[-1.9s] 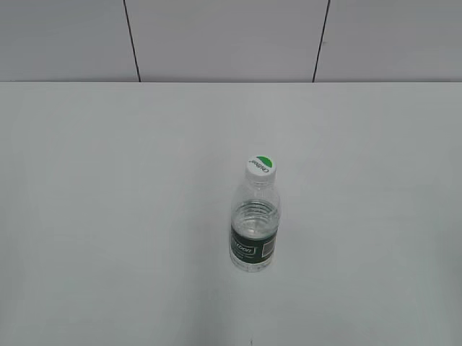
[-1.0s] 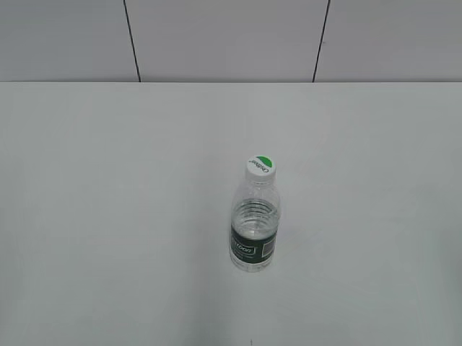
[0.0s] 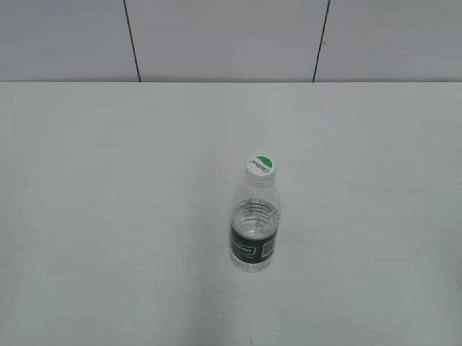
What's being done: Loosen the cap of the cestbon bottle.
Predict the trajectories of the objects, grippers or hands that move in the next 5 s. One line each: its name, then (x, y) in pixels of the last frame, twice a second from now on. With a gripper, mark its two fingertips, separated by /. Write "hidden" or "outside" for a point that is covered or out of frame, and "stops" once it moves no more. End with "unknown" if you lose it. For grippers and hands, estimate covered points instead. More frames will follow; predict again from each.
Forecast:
robot's left gripper: outside outside outside outside outside outside (23, 111)/(51, 119) (114, 156)/(129, 172) (164, 172)/(167, 207) (192, 170)/(193, 208) (208, 198)/(208, 236)

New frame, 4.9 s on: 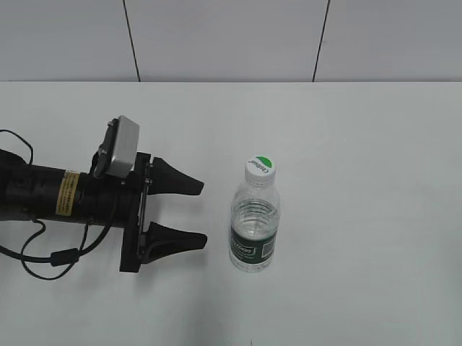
robot's left gripper: (207, 198)/(207, 235) (230, 196)/(231, 233) (248, 204)/(248, 241) (248, 205)/(249, 240) (252, 213)/(254, 248) (256, 218)/(259, 254) (264, 215)/(268, 250) (262, 220)/(266, 248) stops

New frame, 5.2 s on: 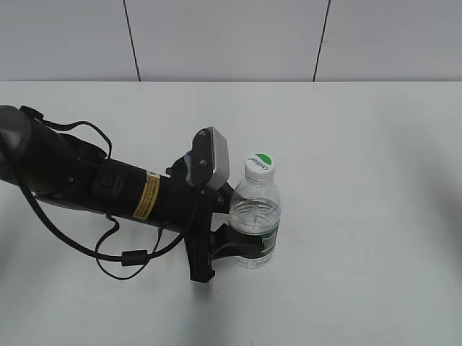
robot's right gripper: outside (446, 115)/outside (297, 130)/(327, 123) (255, 155)/(284, 145) (252, 157)/(284, 149) (247, 169)/(278, 162) (241, 171)/(272, 164) (241, 175)/(271, 168) (244, 175)/(270, 169) (255, 183)/(265, 165) (260, 175)/(251, 153)

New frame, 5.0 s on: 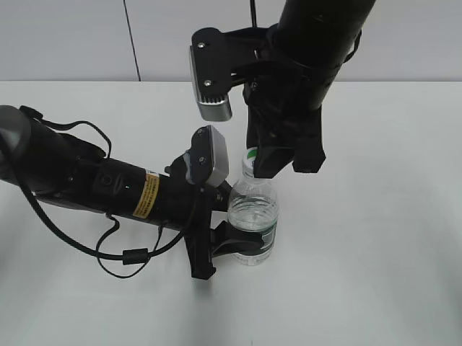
clear water bottle with green label: (253, 212) (253, 211) (253, 211) (254, 212) (254, 212) (254, 212) (254, 212) (253, 208) (249, 196) (246, 184) (245, 183)
white and green bottle cap: (256, 161) (256, 159) (257, 155) (255, 144) (268, 141) (325, 133) (383, 126) (412, 134) (391, 168) (371, 203) (363, 216)
robot's left gripper: (262, 219)/(266, 244) (262, 218)/(266, 243) (262, 218)/(266, 243) (262, 219)/(266, 244) (262, 219)/(266, 244) (262, 219)/(266, 244) (262, 219)/(266, 244) (260, 210)/(266, 233) (253, 189)/(262, 209) stops
robot's right gripper: (260, 175)/(251, 153) (263, 171)/(245, 152) (266, 163)/(245, 145) (260, 158)/(245, 135) (245, 151)/(262, 137) (259, 148)/(282, 140) (337, 116)/(360, 111) (405, 156)/(429, 152) (379, 201)/(401, 198) (357, 212)/(377, 210) (352, 224)/(371, 222)

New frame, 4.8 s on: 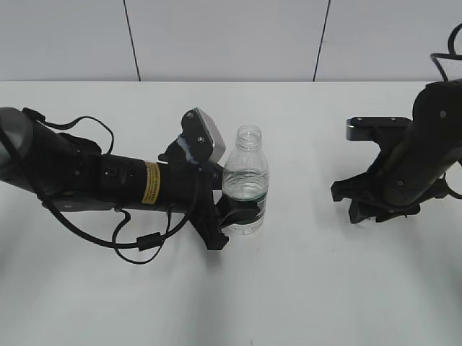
robot's left gripper: (252, 188)/(262, 208) (252, 188)/(262, 208) (248, 187)/(260, 216) (239, 195)/(246, 228) (213, 184)/(219, 217) (128, 146)/(141, 176) (60, 158)/(86, 177) (30, 137)/(62, 150) (5, 139)/(39, 147) outside outside
robot's right gripper: (353, 222)/(373, 220) (345, 225)/(377, 220) (343, 225)/(379, 220) (343, 216)/(380, 211) (345, 198)/(383, 193) (350, 186)/(388, 180) (352, 188)/(391, 181) (365, 157)/(406, 149) (405, 102)/(451, 92) outside outside

